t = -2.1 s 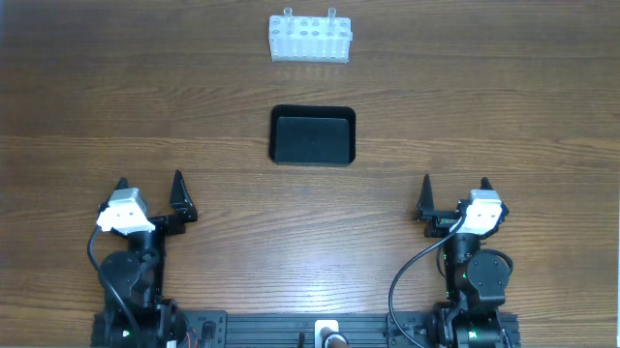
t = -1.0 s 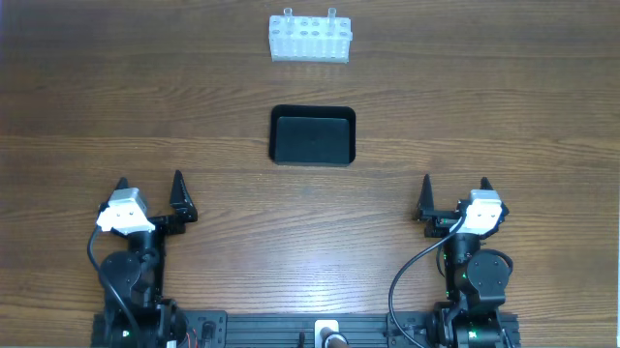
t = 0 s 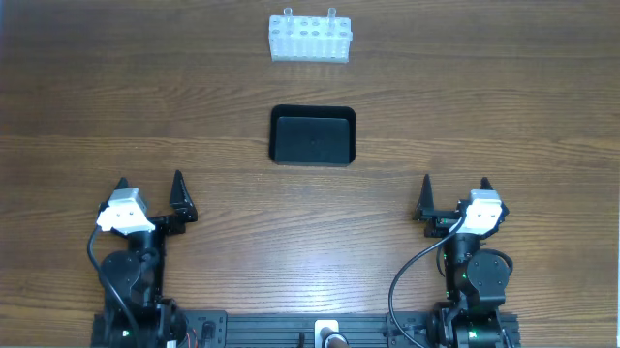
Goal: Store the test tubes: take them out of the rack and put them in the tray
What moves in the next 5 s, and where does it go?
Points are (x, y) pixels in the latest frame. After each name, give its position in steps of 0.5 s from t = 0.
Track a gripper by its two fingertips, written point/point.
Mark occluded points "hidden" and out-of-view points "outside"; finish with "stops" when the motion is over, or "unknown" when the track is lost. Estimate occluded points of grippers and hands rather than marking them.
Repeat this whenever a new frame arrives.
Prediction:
robot's left gripper: (128, 179)/(177, 171) (132, 146)/(187, 145) (159, 67)/(218, 70) outside/(293, 6) (261, 5)/(308, 11) (270, 7)/(314, 12) (277, 10)/(318, 15) (280, 16)/(318, 21) (291, 20)/(312, 22) (295, 20)/(308, 22) (296, 20)/(306, 21)

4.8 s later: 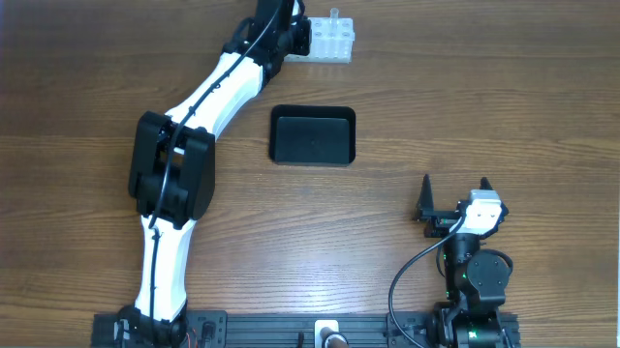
clear test tube 1: hidden hidden hidden hidden hidden hidden (295, 22) (293, 38) (285, 92) (288, 126) (289, 139)
robot's left gripper: (295, 20)/(307, 21) (297, 19)/(304, 20) (297, 18)/(303, 19) (302, 20)/(308, 21) (300, 19)/(306, 20) (298, 8)/(304, 9) outside (295, 7)/(302, 7) (283, 72)/(288, 72) (291, 104)/(295, 104) (292, 118)/(296, 118)

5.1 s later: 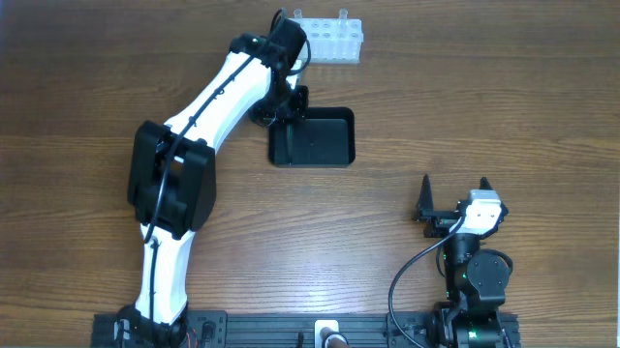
robot's left gripper: (292, 120)/(297, 120) (291, 123)/(301, 123) (294, 112)/(306, 112) (291, 25)/(320, 25) outside outside (285, 0)/(317, 2) (285, 1)/(317, 2) (287, 9)/(318, 10) (286, 4)/(317, 5) (291, 4)/(313, 4)

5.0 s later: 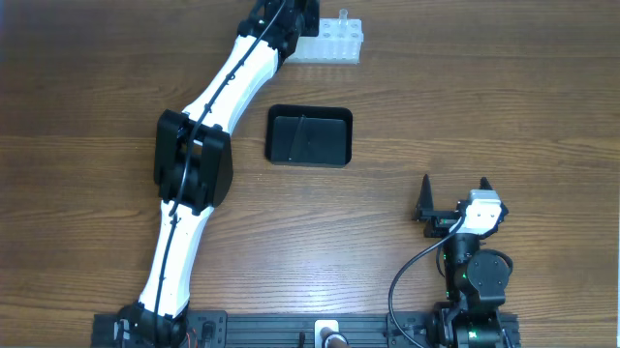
clear test tube 2: hidden hidden hidden hidden hidden (298, 3) hidden hidden (283, 130) (282, 132) (283, 137)
robot's left gripper: (291, 4)/(313, 4) (301, 4)/(303, 4) (300, 5)/(304, 5) (299, 1)/(303, 1) outside outside (278, 43)/(283, 44) (289, 87)/(293, 87) (290, 101)/(294, 101) (287, 105)/(291, 106) (289, 112)/(293, 112)

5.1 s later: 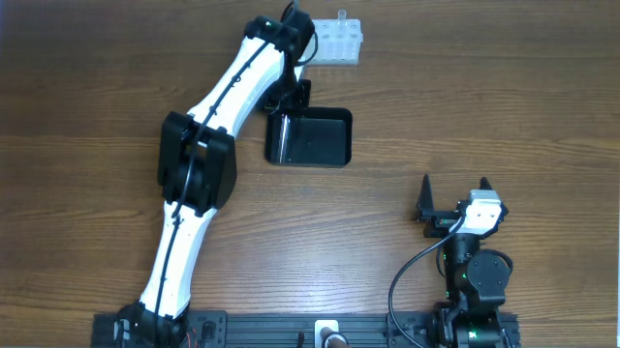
robot's left gripper: (290, 114)/(294, 115) (290, 114)/(295, 114) (290, 116)/(300, 116) (286, 85)/(309, 87) (260, 60)/(311, 60) (233, 62)/(288, 62) (177, 81)/(234, 74) (111, 115)/(162, 100) (86, 156)/(135, 144) (114, 170)/(162, 162) (134, 177)/(184, 173)

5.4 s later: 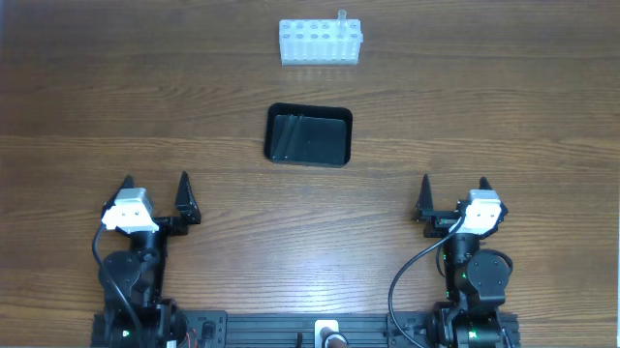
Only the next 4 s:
robot's right gripper: (427, 176)/(480, 178) (427, 176)/(480, 178) (428, 176)/(481, 177) (470, 173)/(536, 182) (442, 99)/(506, 99) (374, 8)/(433, 1) outside (331, 13)/(369, 13) (331, 19)/(364, 19)

